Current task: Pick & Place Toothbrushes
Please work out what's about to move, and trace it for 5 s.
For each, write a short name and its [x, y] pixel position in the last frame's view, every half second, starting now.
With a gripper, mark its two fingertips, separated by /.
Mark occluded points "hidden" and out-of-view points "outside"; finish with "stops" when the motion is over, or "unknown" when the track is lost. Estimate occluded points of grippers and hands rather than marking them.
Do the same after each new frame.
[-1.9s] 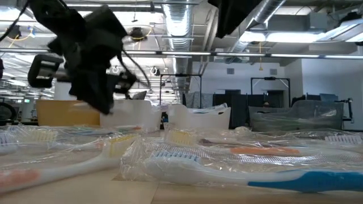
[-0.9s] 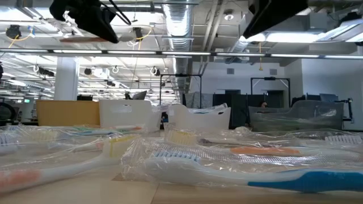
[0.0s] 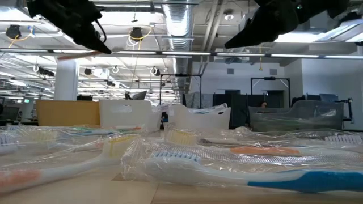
wrapped orange and white toothbrush: [91, 54] [84, 68] [77, 78] [75, 85] [73, 91] [73, 97] hidden hidden hidden hidden hidden
robot's left gripper: [110, 53]/[110, 53] [105, 70]/[105, 70] [99, 81]/[100, 81] [94, 92]/[94, 92] [94, 96]/[94, 96] [98, 102]/[98, 102] [100, 106]/[100, 106] [97, 109]/[98, 107] [99, 100]/[101, 98] [100, 93]/[103, 91] [101, 93]/[104, 90]
robot's right gripper: [227, 45]/[225, 46] [233, 37]/[229, 39] [233, 37]/[229, 40] [233, 37]/[229, 40] [233, 37]/[229, 40] [232, 36]/[228, 39] [233, 36]/[228, 39] [233, 36]/[228, 39] [233, 36]/[228, 39] [250, 42]/[243, 48] [243, 61]/[231, 68]

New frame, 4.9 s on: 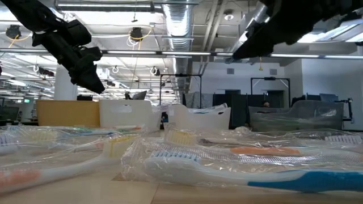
wrapped purple toothbrush: [273, 142] [273, 142] [273, 142] [273, 142] [273, 142] [274, 142] [273, 141] [271, 141] [263, 131] [250, 119] [220, 95]
robot's left gripper: [101, 93]/[104, 90] [101, 93]/[104, 90] [102, 92]/[105, 90] [102, 92]/[105, 90] [102, 92]/[105, 90] [102, 92]/[105, 89] [102, 92]/[105, 89] [102, 92]/[105, 89] [103, 91]/[106, 88] [112, 88]/[113, 84] [130, 67]/[124, 62]
robot's right gripper: [246, 47]/[234, 56] [250, 111]/[238, 112] [248, 125]/[235, 127] [238, 131]/[225, 134] [234, 137]/[222, 141] [231, 138]/[223, 140] [229, 138]/[226, 139] [224, 138]/[224, 138] [223, 128]/[223, 128] [217, 105]/[217, 105] [199, 83]/[199, 83]

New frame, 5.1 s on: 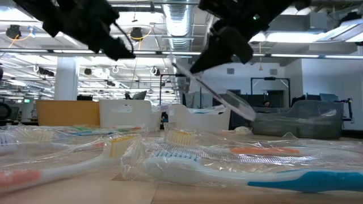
wrapped purple toothbrush: [213, 90] [183, 40] [182, 41] [181, 41] [181, 41] [181, 40] [175, 49] [167, 64] [162, 78] [157, 83] [153, 82]
robot's left gripper: [134, 58]/[126, 51] [150, 46]/[144, 42] [173, 45]/[167, 39] [181, 41]/[177, 35] [181, 37]/[179, 32] [180, 37]/[180, 36] [176, 47]/[176, 47] [154, 41]/[154, 41] [164, 77]/[164, 77] [158, 81]/[158, 81] [155, 80]/[155, 81]
robot's right gripper: [191, 71]/[191, 71] [170, 16]/[170, 16] [168, 16]/[168, 16] [168, 17]/[168, 17] [168, 18]/[168, 18] [169, 23]/[169, 23] [197, 24]/[205, 13] [203, 25]/[212, 11] stops

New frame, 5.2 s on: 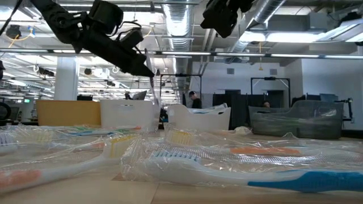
wrapped purple toothbrush: [151, 80] [145, 83] [141, 69] [133, 66] [132, 87] [133, 95] [134, 99] [134, 101] hidden hidden hidden
robot's left gripper: [153, 75]/[153, 75] [147, 79]/[147, 80] [141, 70]/[141, 70] [136, 60]/[137, 60] [133, 86]/[133, 86] [132, 97]/[133, 97] [133, 100]/[134, 99] [131, 103]/[133, 102] [132, 83]/[135, 81] [150, 42]/[149, 34] [138, 40]/[131, 29]
robot's right gripper: [203, 26]/[212, 12] [202, 26]/[212, 13] [202, 26]/[212, 12] [202, 26]/[211, 14] [202, 27]/[211, 14] [201, 26]/[211, 14] [201, 26]/[211, 14] [201, 26]/[211, 14] [203, 23]/[212, 10] outside [288, 40]/[262, 51]

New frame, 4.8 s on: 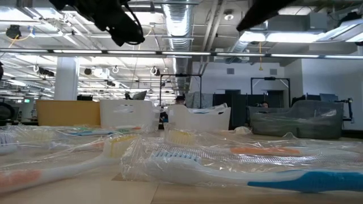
wrapped blue and white toothbrush: hidden hidden hidden hidden hidden [334, 145] [313, 128] [279, 92] [235, 79] [217, 88] [199, 97]
robot's left gripper: [143, 40]/[138, 30] [136, 40]/[127, 28] [136, 39]/[128, 28] [136, 39]/[128, 28] [136, 39]/[128, 28] [132, 49]/[123, 39] [131, 53]/[122, 44] [127, 69]/[117, 62] [132, 57]/[123, 47] [124, 51]/[113, 37] [114, 51]/[100, 35]
robot's right gripper: [248, 20]/[239, 28] [312, 54]/[289, 71] outside/[351, 105] outside outside outside [320, 133]/[318, 132] [269, 97]/[269, 96] [222, 75]/[222, 74] [201, 75]/[201, 74] [195, 98]/[195, 98]

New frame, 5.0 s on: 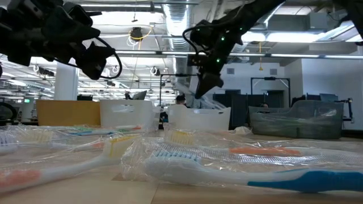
wrapped blue and white toothbrush: [199, 97] [199, 103] [199, 108] [199, 111] stops
robot's right gripper: [195, 98]/[195, 98] [197, 103]/[197, 103] [198, 107]/[197, 106] [199, 109]/[199, 106] [208, 97]/[207, 94] [244, 81]/[232, 84] [264, 39]/[241, 58] [336, 60]/[287, 81] [328, 163]/[284, 152] [307, 175]/[284, 167] [291, 174]/[284, 172]

